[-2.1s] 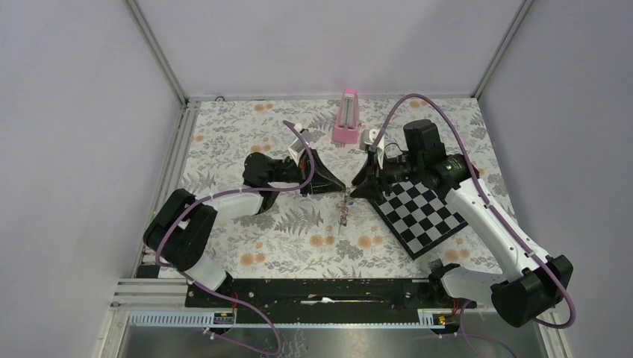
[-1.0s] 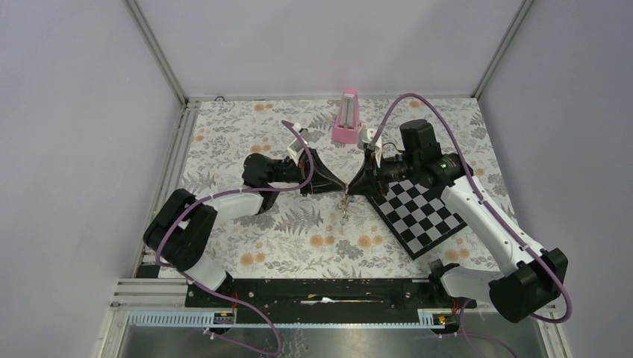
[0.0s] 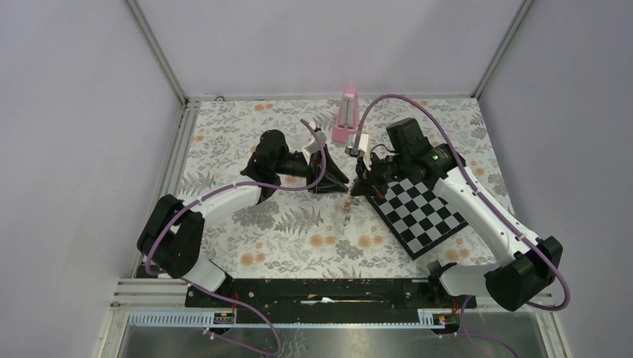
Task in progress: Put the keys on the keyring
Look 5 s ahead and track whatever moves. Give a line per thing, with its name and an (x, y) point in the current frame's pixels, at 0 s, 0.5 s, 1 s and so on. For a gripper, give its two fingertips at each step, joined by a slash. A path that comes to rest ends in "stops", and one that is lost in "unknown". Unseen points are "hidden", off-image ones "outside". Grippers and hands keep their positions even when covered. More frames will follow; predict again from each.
robot's left gripper: (350, 181)/(349, 189) (350, 189)/(349, 195) stops

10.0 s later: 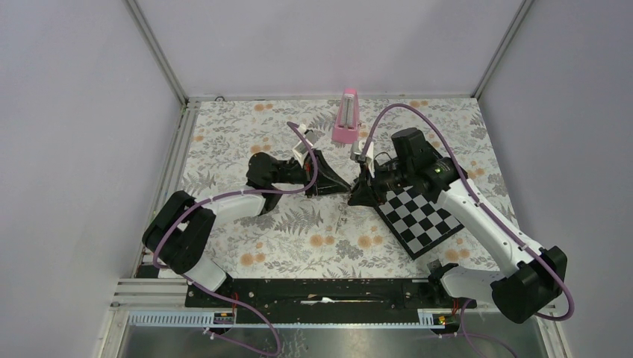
large metal keyring: (342, 212) (348, 213) (350, 214) (344, 214) (340, 214) (342, 214) (350, 215) (355, 216) stops
red-headed key: (345, 205) (340, 205) (342, 209) (352, 203) (353, 217) (354, 215) (354, 205) (352, 213) stops

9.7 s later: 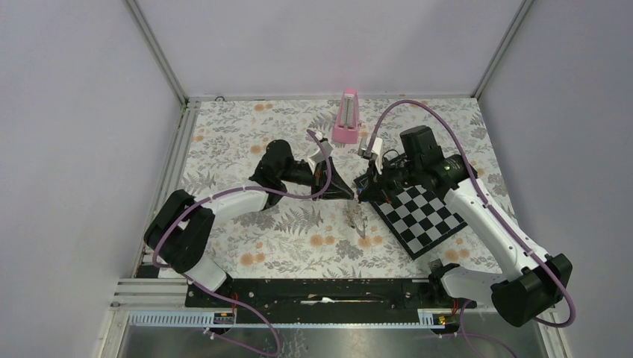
large metal keyring: (356, 218) (346, 211) (300, 201) (309, 213) (319, 224) (326, 230) stops
red-headed key: (351, 220) (347, 204) (311, 206) (318, 210) (324, 207) (327, 204) stops
yellow-headed key: hidden hidden (318, 193) hidden hidden hidden hidden hidden hidden hidden (361, 217)
robot's left gripper: (354, 196)/(354, 197) (331, 161)/(332, 181) (270, 129)/(286, 144) (246, 120)/(266, 130) (250, 122)/(269, 133) (250, 125)/(269, 136) (248, 123)/(267, 135) (247, 123)/(267, 136) (239, 121)/(262, 133) (236, 124)/(260, 134) (249, 125)/(274, 137)
robot's right gripper: (359, 197)/(359, 197) (352, 192)/(352, 192) (315, 184)/(315, 184) (330, 220)/(330, 220) (339, 234)/(339, 234) (348, 244)/(348, 244) (356, 249)/(356, 246) (360, 251)/(360, 247) (371, 240)/(378, 215) (379, 183)/(401, 162) (397, 150)/(427, 141)

